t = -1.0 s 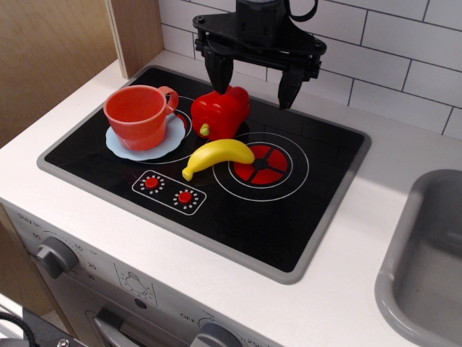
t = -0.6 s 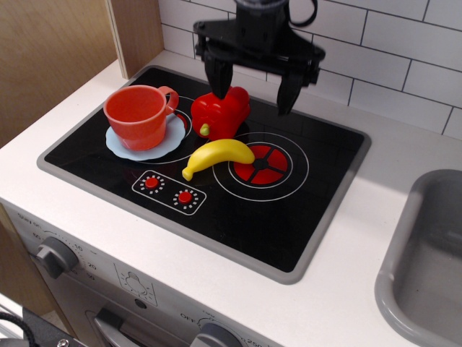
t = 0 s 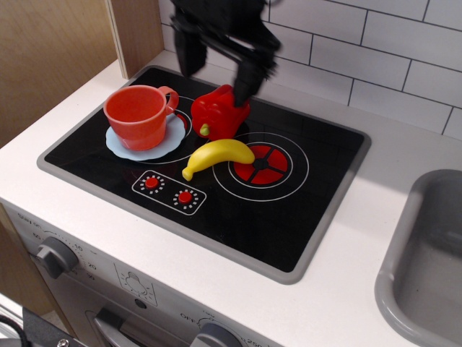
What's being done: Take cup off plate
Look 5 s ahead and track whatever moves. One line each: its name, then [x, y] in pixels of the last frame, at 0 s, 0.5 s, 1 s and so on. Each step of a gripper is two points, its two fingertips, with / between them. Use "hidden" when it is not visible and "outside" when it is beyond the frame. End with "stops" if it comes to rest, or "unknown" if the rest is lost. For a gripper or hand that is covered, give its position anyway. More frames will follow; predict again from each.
red plastic cup: [139, 116] [139, 116] [139, 116] [139, 116] [139, 116] [137, 117] [136, 117] [135, 117] [127, 105] [157, 111] [206, 124]
black robot gripper: [188, 75]/[240, 105] [175, 62]/[210, 88] [153, 72]/[187, 98] [152, 67]/[186, 93] [148, 67]/[182, 93] [152, 76]/[178, 96] [156, 85]/[174, 99] [160, 94]/[170, 101] [153, 85]/[162, 90] [185, 89]/[194, 95] [235, 100]/[245, 106]

